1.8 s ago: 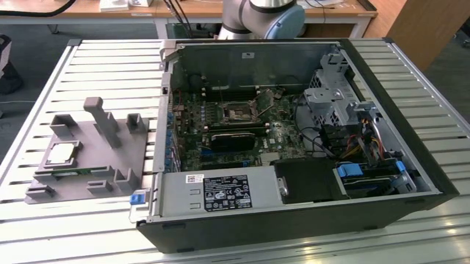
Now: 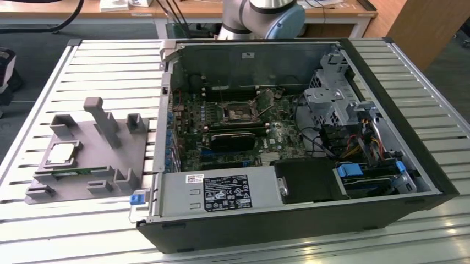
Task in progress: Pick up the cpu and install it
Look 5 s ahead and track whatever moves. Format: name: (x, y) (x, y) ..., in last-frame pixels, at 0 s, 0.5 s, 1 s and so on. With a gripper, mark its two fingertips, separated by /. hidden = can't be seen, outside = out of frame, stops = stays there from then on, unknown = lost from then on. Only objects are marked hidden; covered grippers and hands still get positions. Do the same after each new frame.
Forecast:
gripper: (8, 109)/(7, 109) (13, 113)/(10, 113) (24, 116)/(6, 116) (31, 119)/(3, 119) (39, 121)/outside (44, 123)/outside (47, 126)/(1, 127) (49, 128)/(4, 130) (51, 130)/(7, 132) (52, 132)/(8, 133) (53, 133)/(10, 134)

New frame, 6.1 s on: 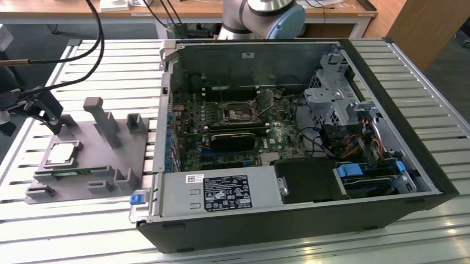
gripper: (57, 136)/(14, 138) (59, 139)/(17, 140) (63, 142)/(21, 143) (66, 144)/(25, 145) (67, 146)/(27, 147) (69, 148)/(31, 150) (70, 151)/(35, 153) (71, 154)/(40, 155) (72, 155)/(42, 157) (74, 156)/(43, 158) (75, 158)/(45, 159)

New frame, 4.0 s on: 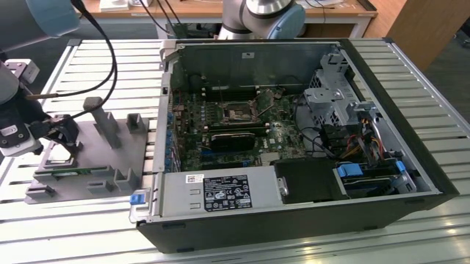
gripper: (72, 155)/(42, 157) (74, 156)/(43, 158) (75, 158)/(45, 159) (74, 158)/(47, 159) stops

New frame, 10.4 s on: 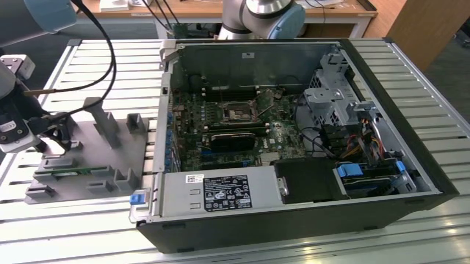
gripper: (67, 153)/(45, 154) (66, 152)/(44, 153) (65, 151)/(43, 152) (65, 150)/(42, 151) (64, 149)/(41, 151) (63, 148)/(41, 150) stops

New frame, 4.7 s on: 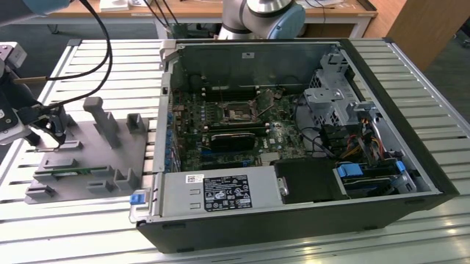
silver square CPU: (48, 142) (47, 141) (47, 141) (47, 140) (46, 140) (45, 139) (44, 138) (43, 137) (42, 136) stops
gripper: (61, 146)/(38, 148) (61, 146)/(38, 147) (61, 145)/(38, 147) (61, 145)/(37, 146) (60, 144)/(37, 146) (60, 144)/(36, 145) (59, 143)/(35, 144) (58, 142)/(34, 143) (57, 141)/(33, 142) stops

